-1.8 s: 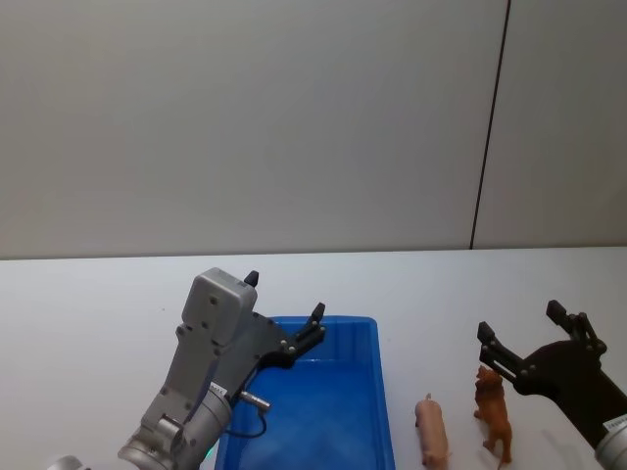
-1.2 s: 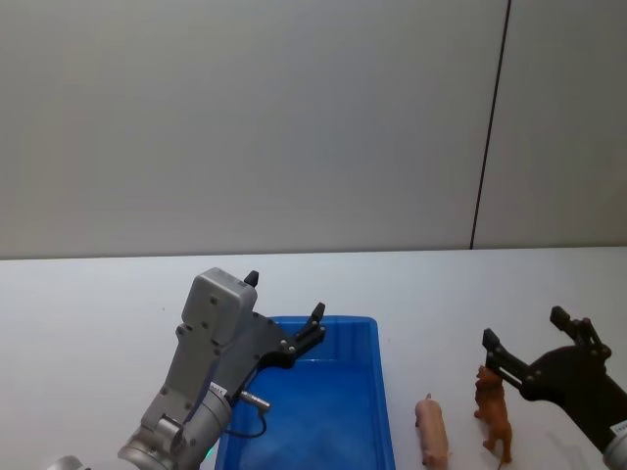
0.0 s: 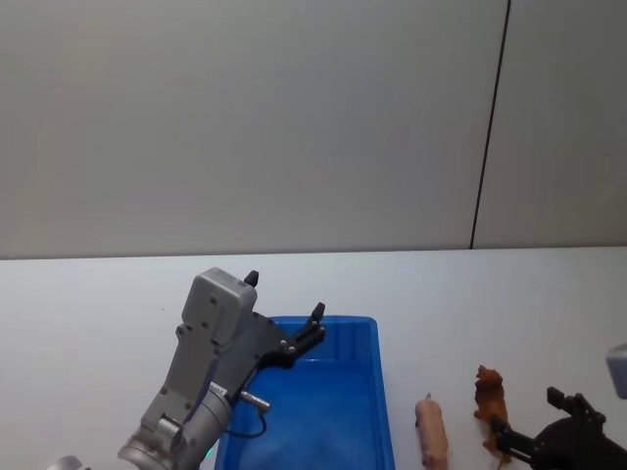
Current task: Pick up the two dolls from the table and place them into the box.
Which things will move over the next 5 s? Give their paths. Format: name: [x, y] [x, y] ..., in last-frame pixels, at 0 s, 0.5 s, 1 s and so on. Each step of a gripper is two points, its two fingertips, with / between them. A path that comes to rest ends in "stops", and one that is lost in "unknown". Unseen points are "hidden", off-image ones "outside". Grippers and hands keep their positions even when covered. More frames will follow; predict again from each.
brown toy lion: [493, 410] [493, 408] [494, 407] [485, 368] [448, 346] [370, 365] [329, 381] [313, 396] [297, 410] stops
robot's right gripper: [492, 421]/[546, 395] [482, 433]/[529, 412] [489, 430]/[512, 421] [493, 394]/[508, 388] [458, 342]/[473, 335] [387, 335]/[400, 325] [327, 363]/[355, 339] [353, 365]/[395, 329] [403, 376]/[448, 341] [422, 412]/[466, 377] [420, 447]/[464, 411]

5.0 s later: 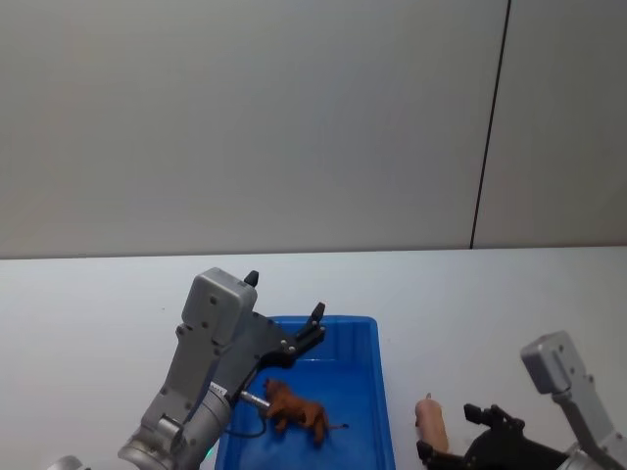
brown toy lion: [297, 410] [297, 410] [297, 410] [297, 410] [297, 410] [296, 410] [288, 407] [281, 404] stops
pink toy pig: [432, 435] [434, 432] [436, 428] [441, 398] [430, 353] [382, 366] [342, 425] [341, 446] stops
robot's left gripper: [255, 275]/[317, 307] [255, 275]/[317, 307] [255, 275]/[317, 307] [255, 275]/[317, 307] [254, 275]/[317, 307] [254, 275]/[317, 307] [254, 275]/[317, 307] [254, 275]/[317, 307] [254, 275]/[317, 307] [229, 285]/[291, 317] [175, 335]/[239, 365]
robot's right gripper: [420, 448]/[464, 412] [413, 458]/[456, 425] [419, 446]/[444, 428] [434, 422]/[451, 411] [429, 363]/[447, 352] [376, 351]/[393, 338] [332, 365]/[365, 336] [366, 362]/[409, 325] [414, 364]/[457, 328] [429, 365]/[473, 328] [434, 366]/[477, 329]

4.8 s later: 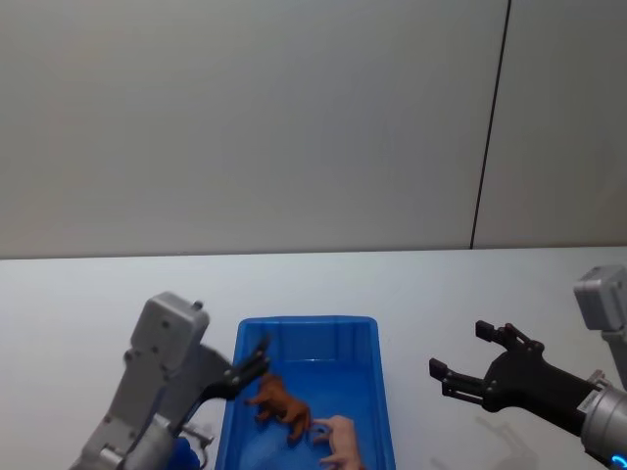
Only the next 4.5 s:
blue toy duck: [178, 459] [178, 459] [178, 459] [178, 459] [179, 459] [185, 461] [176, 436] [171, 371] [211, 327] [303, 349]
robot's left gripper: [197, 307]/[260, 339] [160, 366]/[223, 397] [147, 406]/[209, 434] [143, 435]/[205, 458] [148, 453]/outside [168, 465]/outside [158, 444]/[188, 458] [145, 360]/[170, 374] [195, 308]/[220, 326] [241, 280]/[289, 320]

